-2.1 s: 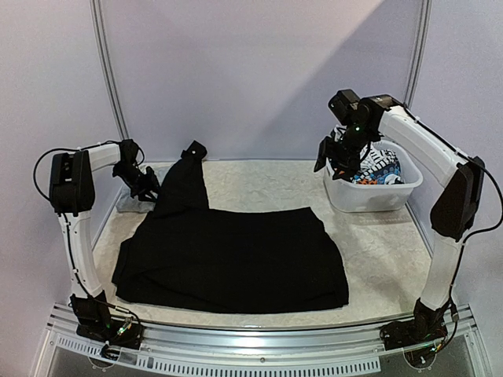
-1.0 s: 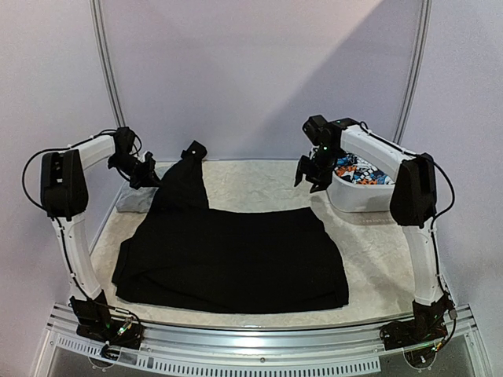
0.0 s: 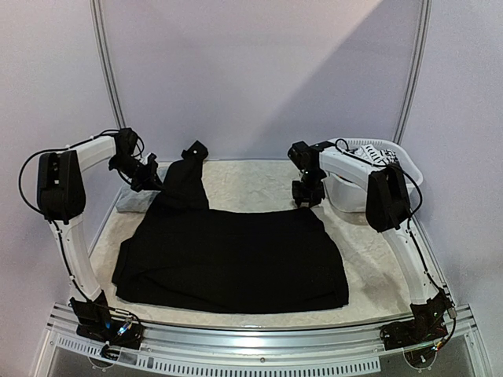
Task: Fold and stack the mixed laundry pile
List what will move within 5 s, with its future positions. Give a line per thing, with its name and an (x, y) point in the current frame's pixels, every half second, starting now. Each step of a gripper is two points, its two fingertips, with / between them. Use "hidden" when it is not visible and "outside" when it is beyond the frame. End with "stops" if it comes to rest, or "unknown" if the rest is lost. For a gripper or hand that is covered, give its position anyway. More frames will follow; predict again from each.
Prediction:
black button-up shirt: (226, 251) (226, 251) (226, 251) (226, 251) (226, 255) (226, 259) (226, 262) stops
robot's left gripper: (164, 189)/(164, 189) (164, 189)/(164, 189) (164, 187)/(164, 187) (158, 181)/(158, 181) (152, 192)/(152, 192) (148, 212)/(148, 212) (144, 218)/(144, 218) (142, 231)/(142, 231) (135, 235)/(144, 231) (138, 192)/(152, 187) (164, 188)/(174, 183)
robot's right gripper: (299, 206)/(309, 206) (304, 209)/(305, 209) (305, 208)/(305, 208) (308, 202)/(308, 202) (312, 213)/(312, 213) (310, 232)/(310, 232) (317, 244)/(317, 244) (315, 250)/(315, 250) (317, 259)/(325, 257) (314, 244)/(323, 241) (315, 243)/(324, 241)

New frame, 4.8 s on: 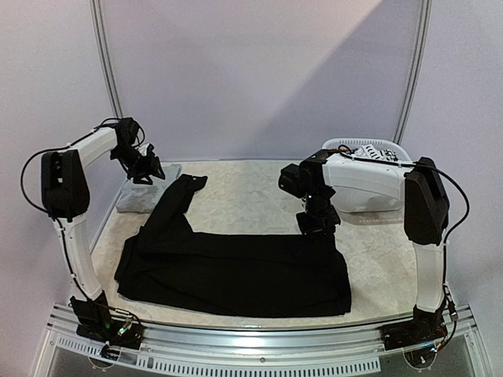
robot's left gripper: (153, 183)/(165, 178) (166, 194)/(176, 189) (172, 192)/(176, 190) (182, 176)/(182, 176) (210, 230)/(219, 236) (194, 204)/(206, 208) (211, 219)/(221, 219) (219, 226)/(225, 226) (212, 226)/(225, 228) (206, 216)/(223, 219) (209, 225)/(220, 226)
robot's right gripper: (314, 243)/(323, 240) (317, 245)/(325, 243) (317, 245)/(325, 243) (315, 235)/(323, 233) (325, 217)/(333, 217) (305, 201)/(315, 202) (305, 206)/(316, 207) (318, 208)/(329, 209) (335, 203)/(346, 204) (355, 211)/(365, 211) (356, 210)/(367, 211)

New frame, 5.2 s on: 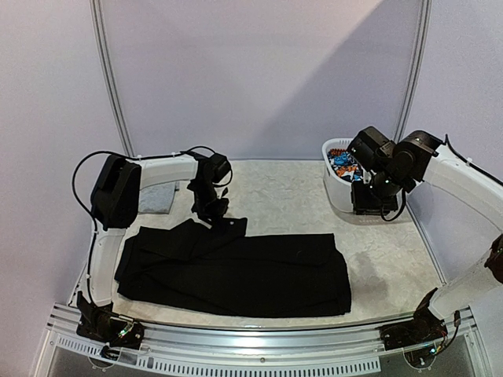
robot's left gripper: (213, 224)/(220, 225) (222, 224)/(222, 224) (250, 235)/(251, 235) (253, 253)/(273, 253) (189, 212)/(211, 209) (152, 218)/(173, 219) (148, 220)/(168, 222) (146, 225)/(166, 226) (138, 223)/(158, 225) (139, 224)/(159, 227) (137, 234)/(158, 234)
robot's right gripper: (355, 211)/(366, 212) (354, 210)/(364, 210) (349, 212)/(360, 212) (338, 221)/(349, 222) (294, 251)/(308, 257) (269, 268)/(283, 274) (267, 267)/(273, 270) (276, 259)/(276, 259) (297, 245)/(297, 245) (307, 252)/(307, 252) (308, 258)/(314, 258)

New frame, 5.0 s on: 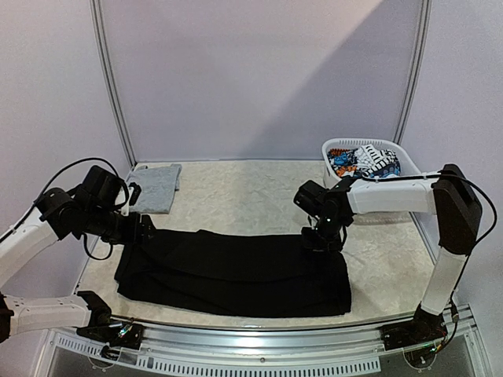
black button-up shirt: (235, 273) (235, 273) (235, 273) (240, 274) (253, 274) (266, 275) (269, 275) (269, 275) (268, 273) (261, 260) (259, 243)
robot's left gripper: (136, 236)/(158, 235) (140, 257)/(158, 256) (148, 288)/(165, 287) (158, 291)/(174, 290) (197, 248)/(210, 248) (228, 210)/(238, 209) (192, 174)/(206, 177) (161, 211)/(177, 213) (154, 230)/(170, 231) (159, 223)/(174, 223) (135, 214)/(167, 215)
robot's right gripper: (308, 258)/(315, 258) (295, 238)/(305, 238) (271, 246)/(280, 247) (279, 258)/(288, 258) (300, 272)/(309, 273) (292, 293)/(301, 293) (272, 265)/(283, 264) (252, 262)/(262, 261) (245, 256)/(253, 256) (241, 236)/(248, 237) (240, 211)/(247, 215)

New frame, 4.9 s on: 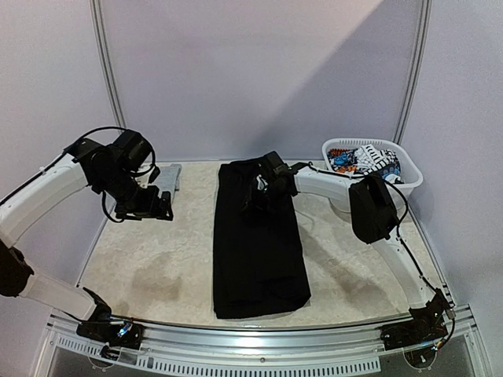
black button-up shirt: (259, 243) (259, 243) (259, 243) (259, 243) (259, 243) (259, 244) (258, 245) (257, 245) (255, 235) (253, 220) (254, 210)
robot's left gripper: (142, 218)/(171, 218) (131, 225)/(161, 224) (178, 259)/(198, 258) (197, 289)/(213, 291) (201, 301)/(214, 303) (211, 310)/(220, 312) (218, 313)/(218, 313) (209, 301)/(210, 301) (206, 276)/(206, 276) (209, 237)/(209, 237) (218, 202)/(218, 202)
robot's right gripper: (240, 212)/(247, 216) (246, 175)/(263, 182) (311, 250)/(330, 252) (301, 288)/(318, 288) (309, 300)/(309, 300) (307, 303)/(307, 303) (307, 306)/(307, 306) (306, 301)/(306, 301) (299, 268)/(299, 268) (296, 233)/(296, 233) (295, 204)/(295, 204)

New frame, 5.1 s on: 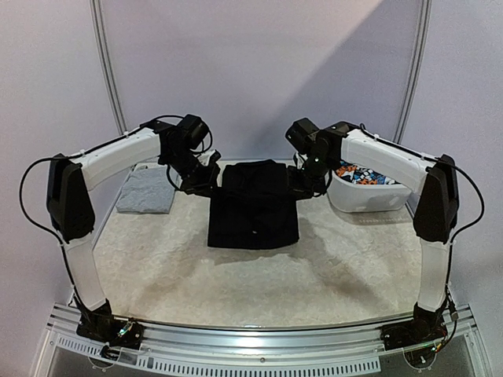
black button-up shirt: (254, 208) (253, 207) (253, 205) (254, 204) (255, 204) (255, 204) (255, 204) (255, 205) (256, 213) (257, 233) (258, 250)
robot's left gripper: (219, 197)/(219, 197) (217, 196)/(217, 196) (218, 198)/(219, 198) (222, 194)/(228, 192) (195, 187)/(218, 178) (194, 233)/(210, 226) (205, 236)/(217, 230) (210, 241)/(218, 237) (217, 245)/(217, 245) (208, 274)/(208, 274) (185, 277)/(201, 275)
robot's right gripper: (294, 199)/(294, 199) (288, 193)/(288, 193) (282, 188)/(282, 188) (287, 185)/(288, 186) (288, 181)/(303, 188) (291, 213)/(307, 222) (293, 230)/(300, 234) (294, 235)/(298, 238) (295, 245)/(295, 245) (296, 274)/(296, 274) (305, 293)/(317, 293)

